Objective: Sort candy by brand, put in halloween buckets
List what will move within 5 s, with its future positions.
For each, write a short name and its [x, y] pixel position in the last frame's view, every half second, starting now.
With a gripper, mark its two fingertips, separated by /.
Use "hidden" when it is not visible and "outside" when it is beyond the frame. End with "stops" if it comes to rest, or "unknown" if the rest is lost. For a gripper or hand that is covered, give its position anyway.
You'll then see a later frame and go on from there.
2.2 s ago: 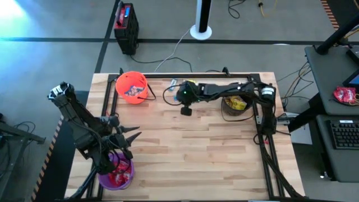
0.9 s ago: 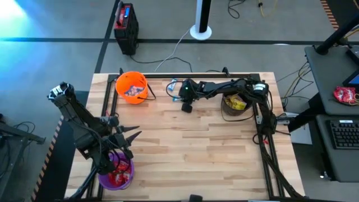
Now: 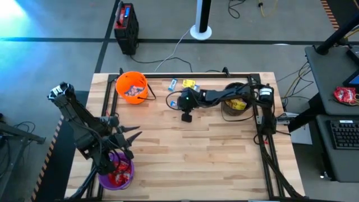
blue and white candy bar: [177, 104] [177, 104] [178, 104] [179, 132] [179, 131] [179, 132] [178, 132] [178, 132] stops
robot's left gripper: [140, 127]/[142, 131] [148, 130]/[149, 133] [154, 125]/[155, 128] [161, 133]/[161, 136] [172, 136]/[172, 139] [173, 134]/[173, 137] [174, 134]/[174, 136] [173, 135]/[174, 138] [174, 135]/[174, 138] [173, 133]/[173, 136] [171, 132]/[170, 139]
robot's right gripper: [178, 108]/[178, 108] [178, 100]/[179, 100] [180, 107]/[180, 106] [182, 131]/[182, 131] [192, 127]/[192, 127] [190, 127]/[190, 126] [188, 130]/[192, 127] [181, 134]/[185, 131] [182, 133]/[183, 132] [182, 132]/[183, 131] [177, 134]/[177, 133]

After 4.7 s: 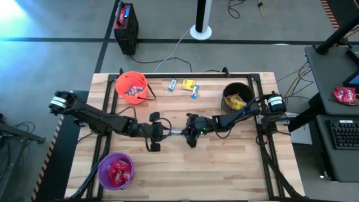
blue and white candy bar: [176, 132] [174, 133] [172, 133] [171, 133] hidden hidden hidden hidden hidden hidden [138, 89]
robot's left gripper: [170, 130]/[170, 134] [170, 128]/[171, 137] [170, 132]/[170, 136] [168, 132]/[168, 133] [139, 98]/[139, 98] [126, 84]/[126, 84] [129, 87]/[129, 87] [128, 85]/[129, 86] [128, 85]/[129, 86] [129, 81]/[132, 84] [135, 80]/[139, 83]
robot's right gripper: [181, 133]/[181, 132] [174, 135]/[175, 134] [175, 133]/[175, 133] [173, 133]/[174, 127] [178, 121]/[181, 111] [175, 114]/[178, 105] [177, 98]/[181, 90] [178, 96]/[182, 88] [178, 97]/[183, 90] [179, 95]/[184, 88] [182, 83]/[187, 79]

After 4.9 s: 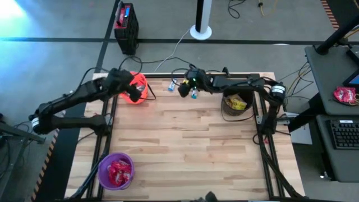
yellow candy packet: [189, 84] hidden hidden hidden hidden hidden hidden hidden hidden hidden [238, 103]
robot's left gripper: [133, 79]/[137, 83] [136, 83]/[139, 87] [138, 82]/[141, 86] [140, 82]/[143, 87] [142, 83]/[145, 87] [144, 86]/[147, 90] [145, 87]/[148, 91] [145, 86]/[148, 90] [146, 87]/[148, 91] [149, 93]/[151, 98] [149, 99]/[151, 104]
robot's right gripper: [181, 84]/[186, 80] [182, 89]/[187, 83] [185, 91]/[188, 85] [187, 86]/[188, 86] [184, 84]/[184, 84] [221, 86]/[221, 85] [230, 95]/[230, 95] [236, 96]/[237, 96] [213, 93]/[217, 90] [191, 92]/[195, 88] [194, 91]/[200, 89]

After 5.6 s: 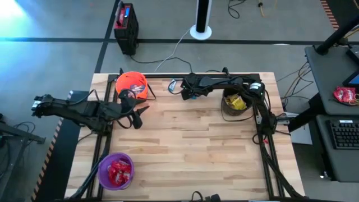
blue and white candy bar: [195, 93] hidden [182, 114] [172, 120] [167, 127] [164, 127] [163, 126] [148, 103] [136, 86] [137, 88] [136, 89]
robot's left gripper: [147, 101]/[149, 106] [147, 107]/[149, 112] [151, 116]/[152, 121] [157, 122]/[158, 127] [160, 127]/[161, 134] [160, 124]/[161, 132] [160, 128]/[160, 128] [134, 96]/[134, 96] [125, 85]/[126, 86] [123, 85]/[125, 87] [124, 80]/[129, 84]
robot's right gripper: [191, 94]/[198, 92] [188, 104]/[192, 100] [186, 112]/[186, 111] [177, 120]/[177, 119] [172, 127]/[172, 126] [167, 127]/[167, 127] [167, 125]/[167, 124] [170, 104]/[172, 98] [174, 94]/[177, 87] [174, 91]/[177, 85] [168, 82]/[172, 77]

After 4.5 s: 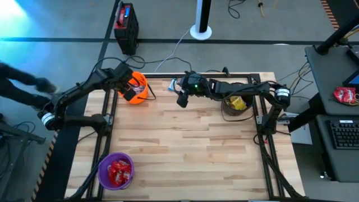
blue and white candy bar: [173, 85] hidden hidden hidden hidden [181, 102] [182, 102] [178, 104] [175, 117] [175, 129] [176, 132]
robot's left gripper: [123, 85]/[125, 87] [124, 80]/[129, 84] [127, 78]/[132, 83] [126, 80]/[131, 85] [126, 80]/[131, 84] [129, 82]/[133, 87] [132, 85]/[136, 91] [139, 96]/[142, 103] [151, 117]/[151, 125] [165, 121]/[164, 129] [171, 128]/[170, 135]
robot's right gripper: [174, 91]/[177, 85] [168, 82]/[172, 77] [169, 85]/[173, 81] [170, 88]/[174, 84] [180, 103]/[181, 98] [179, 100]/[183, 95] [181, 105]/[185, 101] [181, 106]/[182, 105] [181, 117]/[181, 117] [179, 126]/[179, 126] [179, 130]/[179, 129]

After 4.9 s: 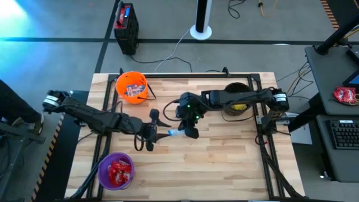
blue and white candy bar: [176, 132] [175, 129] [173, 126] [172, 125] [170, 121] [163, 112] [152, 103] [141, 95] [134, 90] stops
robot's left gripper: [171, 127]/[169, 134] [168, 123]/[167, 130] [166, 125]/[165, 132] [168, 121]/[167, 128] [168, 124]/[168, 125] [148, 94]/[148, 94] [128, 85]/[129, 86] [142, 93]/[146, 99] [133, 108]/[134, 117] [131, 111]/[131, 120] [130, 102]/[133, 108]
robot's right gripper: [179, 130]/[179, 130] [182, 127]/[182, 127] [176, 123]/[176, 123] [174, 122]/[174, 122] [172, 122]/[172, 122] [173, 102]/[174, 97] [173, 101]/[174, 95] [177, 116]/[177, 109] [203, 120]/[201, 112] [223, 123]/[222, 115] [241, 127]/[240, 120]

